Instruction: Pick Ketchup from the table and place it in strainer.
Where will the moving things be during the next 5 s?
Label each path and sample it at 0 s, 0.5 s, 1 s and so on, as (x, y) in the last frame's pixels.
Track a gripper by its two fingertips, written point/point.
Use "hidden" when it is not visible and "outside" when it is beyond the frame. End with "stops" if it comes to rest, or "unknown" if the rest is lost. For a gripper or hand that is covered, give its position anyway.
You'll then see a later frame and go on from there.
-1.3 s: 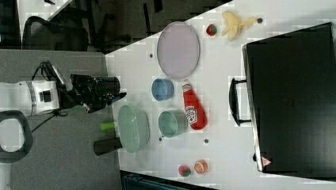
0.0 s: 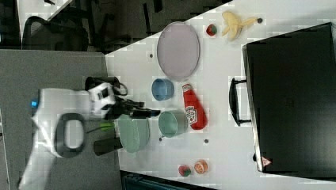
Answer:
red ketchup bottle: (194, 108) (194, 108) (194, 108) (194, 108) (193, 108) (192, 109) (173, 112) (146, 114) (130, 118) (127, 124) (124, 130)
black robot gripper: (160, 112)/(144, 104) (172, 110)/(162, 108) (184, 110)/(175, 108) (194, 110)/(185, 108) (197, 111)/(190, 109) (200, 112)/(195, 110) (182, 115)/(177, 113) (155, 118)/(150, 116) (139, 122)/(134, 121) (135, 129)/(131, 127) (132, 136)/(128, 134)

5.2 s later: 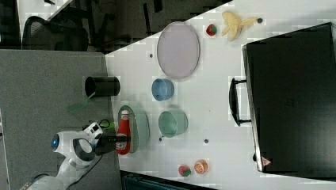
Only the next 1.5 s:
red ketchup bottle: (123, 133) (134, 134) stops
black robot gripper: (130, 139)/(127, 136) (135, 136)/(129, 134) (128, 122)/(119, 116) (124, 112)/(111, 104)

